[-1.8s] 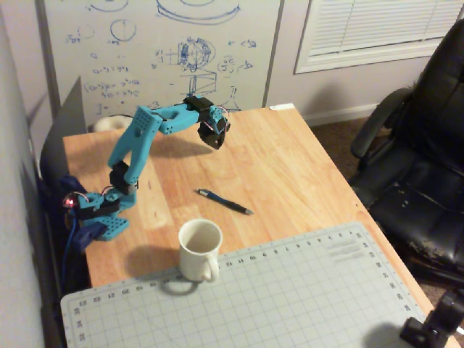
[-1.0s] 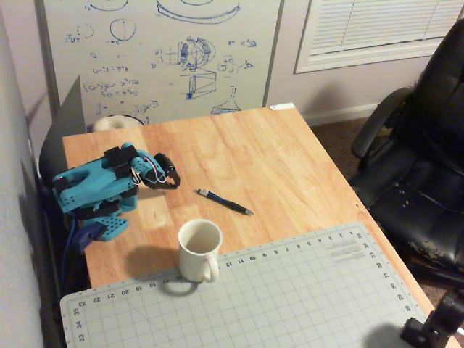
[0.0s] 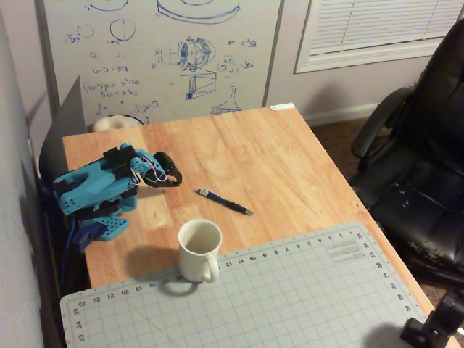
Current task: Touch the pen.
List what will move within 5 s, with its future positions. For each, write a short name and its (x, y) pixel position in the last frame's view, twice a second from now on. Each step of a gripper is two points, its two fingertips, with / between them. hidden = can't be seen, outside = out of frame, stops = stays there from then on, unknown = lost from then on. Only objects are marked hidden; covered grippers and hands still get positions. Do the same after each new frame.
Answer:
robot gripper: (178, 185)/(181, 183) (178, 184)/(181, 182) (188, 164)/(191, 162) (223, 163)/(226, 160) (231, 183)/(234, 180) (238, 199)/(241, 196) (241, 192)/(245, 190) (226, 196)/(231, 194) (223, 201)/(228, 198) stops

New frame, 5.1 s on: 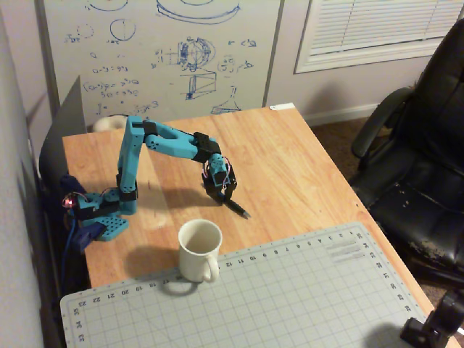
blue and black pen: (227, 201) (227, 201) (229, 201) (231, 201) (231, 201) (229, 201) (219, 202) stops
robot gripper: (221, 204)/(226, 201) (226, 193)/(231, 191) (225, 198)/(229, 195) (227, 197)/(232, 195) (228, 193)/(233, 191) (230, 194)/(235, 192) (228, 196)/(232, 194) (222, 196)/(227, 193) (218, 196)/(223, 193) stops

